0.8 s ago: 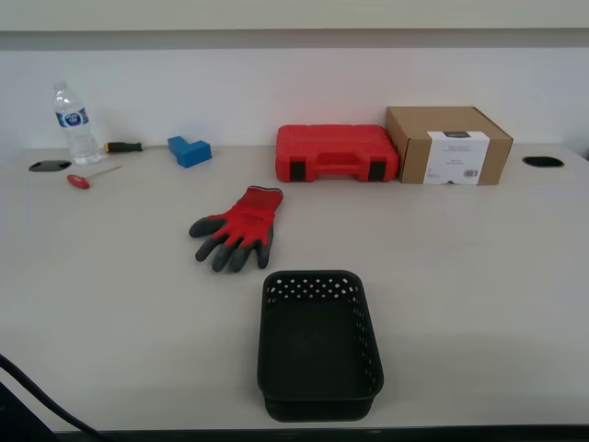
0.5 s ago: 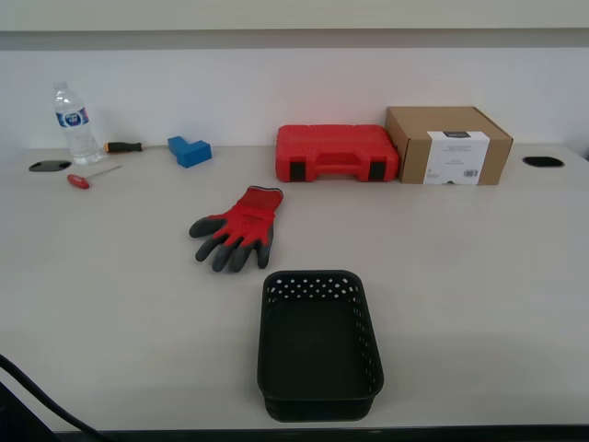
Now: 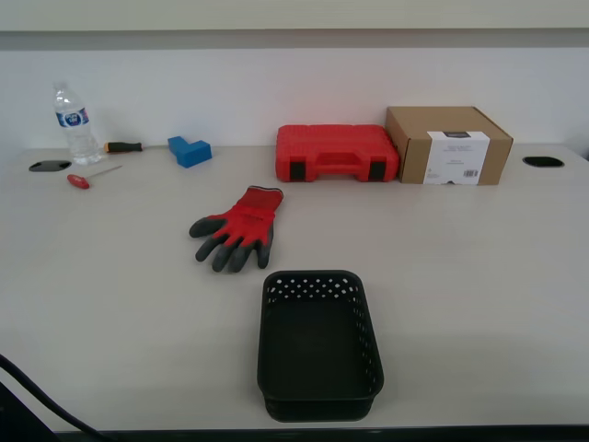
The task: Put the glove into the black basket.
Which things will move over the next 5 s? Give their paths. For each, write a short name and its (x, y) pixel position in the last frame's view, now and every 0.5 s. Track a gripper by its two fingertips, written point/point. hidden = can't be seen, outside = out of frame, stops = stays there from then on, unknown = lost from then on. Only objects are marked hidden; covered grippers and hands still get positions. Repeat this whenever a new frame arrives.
red and black work glove: (242, 227) (242, 227) (242, 227) (242, 227) (242, 227) (242, 228) (242, 231) (240, 224) (238, 212) (236, 200) (295, 183)
robot's right gripper: outside outside (306, 62)/(306, 62) (223, 171)/(224, 171) (230, 188)/(246, 185) (246, 218)/(271, 211) (248, 235)/(273, 229) (247, 248)/(263, 244) (263, 257)/(263, 257) (232, 181)/(233, 181) (281, 137)/(282, 137)

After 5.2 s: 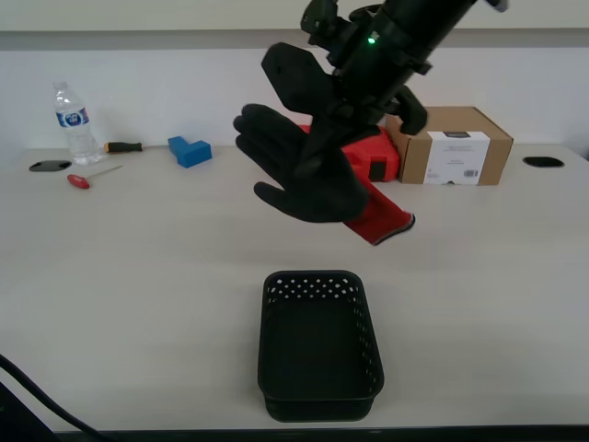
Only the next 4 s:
red and black work glove: (318, 177) (318, 265) (318, 271) (324, 311) stops
robot's right gripper: (298, 149)/(299, 149) (297, 259)/(298, 259) (289, 263)/(292, 263) (276, 246)/(293, 247) (244, 192)/(261, 195) stops

